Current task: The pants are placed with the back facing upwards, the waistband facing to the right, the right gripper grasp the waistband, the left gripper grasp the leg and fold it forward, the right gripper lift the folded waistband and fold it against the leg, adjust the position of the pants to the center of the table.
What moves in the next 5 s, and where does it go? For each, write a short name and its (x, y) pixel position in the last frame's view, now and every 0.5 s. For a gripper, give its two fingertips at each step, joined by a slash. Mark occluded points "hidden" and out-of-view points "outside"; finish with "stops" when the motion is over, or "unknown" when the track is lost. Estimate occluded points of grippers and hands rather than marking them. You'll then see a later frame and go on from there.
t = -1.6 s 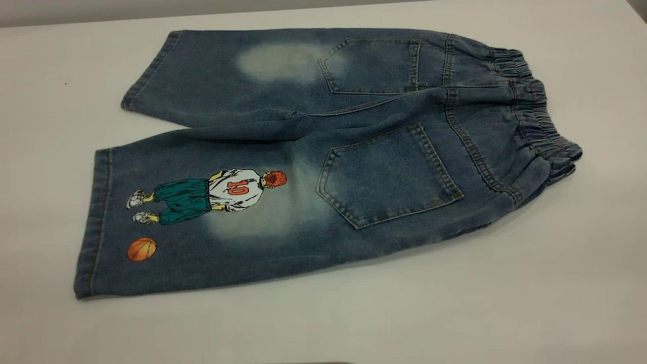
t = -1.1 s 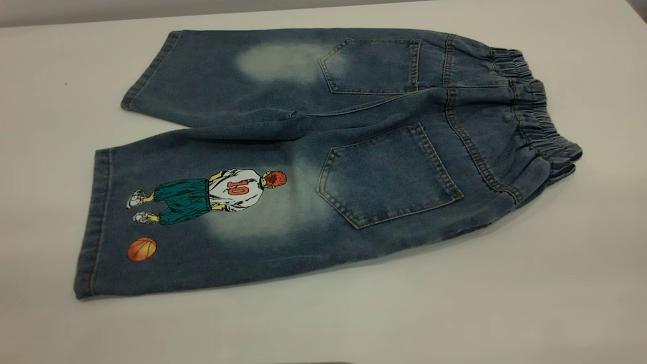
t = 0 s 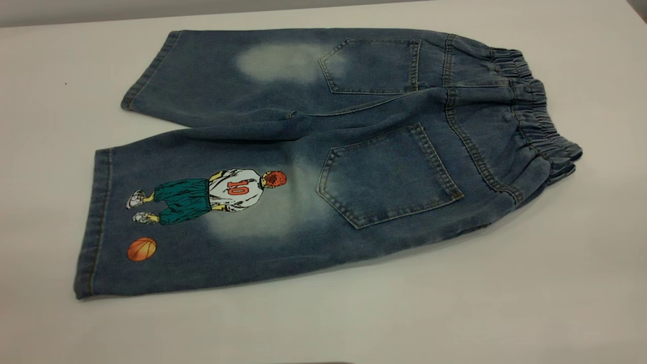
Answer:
left gripper: outside outside outside outside outside outside outside outside (82, 249)/(39, 260) (90, 260)/(48, 272) (104, 280)/(62, 293)
right gripper: outside outside outside outside outside outside (518, 154)/(566, 184) (526, 158)/(559, 178) (534, 162)/(553, 173) stops

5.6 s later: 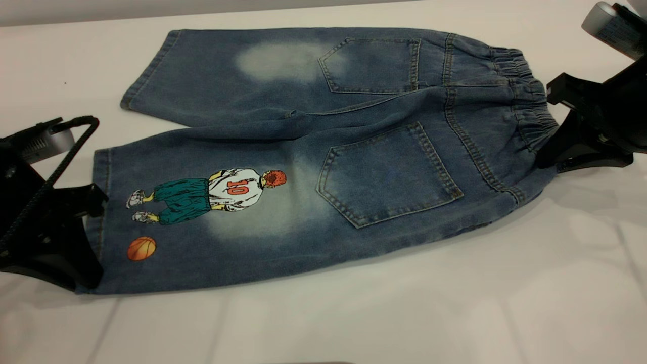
blue denim pants: (319, 157) (322, 149) (320, 111) (320, 78) (332, 68) (350, 55) stops
left gripper: (95, 287)/(83, 291) (106, 211)/(98, 216) (107, 105)/(101, 110) (121, 21)/(116, 25) (168, 14)/(162, 19) (165, 18)/(158, 23) (172, 15)/(159, 18) (251, 35)/(242, 38) (313, 44)/(307, 47) (319, 19)/(312, 22) (335, 45)/(328, 48)
right gripper: (537, 164)/(550, 171) (521, 141)/(534, 149) (527, 66)/(540, 73) (533, 2)/(545, 8) (530, 2)/(540, 7) (540, 7)/(550, 14) outside outside (489, 10)/(538, 32) (494, 10)/(539, 32) (505, 19)/(548, 44)

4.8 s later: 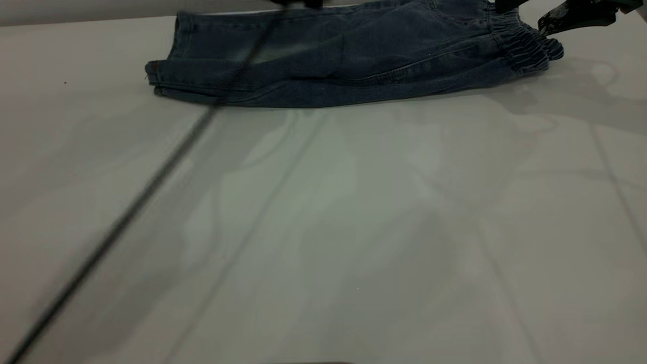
blue denim pants: (354, 54) (354, 54) (352, 54) (350, 54) (339, 52) (334, 54) (342, 58) (352, 66) (349, 73) (338, 81) (328, 87)
left gripper: (321, 6)/(314, 8) (349, 85)/(342, 88) (348, 85)/(341, 88) (348, 85)/(341, 88) (333, 52)/(327, 55) (321, 54)/(314, 57) (352, 70)/(344, 76) (395, 74)/(387, 81) outside outside outside
right gripper: (497, 10)/(540, 32) (514, 29)/(556, 56) (514, 38)/(543, 61) (514, 48)/(530, 67) (510, 22)/(523, 35) outside outside outside outside outside (262, 18)/(314, 33)

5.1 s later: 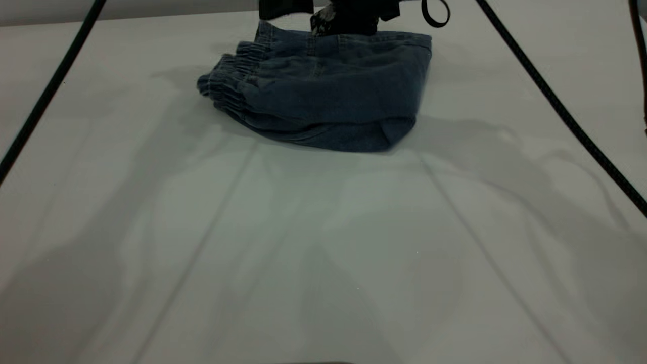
right gripper: (262, 18)/(314, 33) outside outside (469, 0)/(491, 13) outside outside outside outside outside outside outside

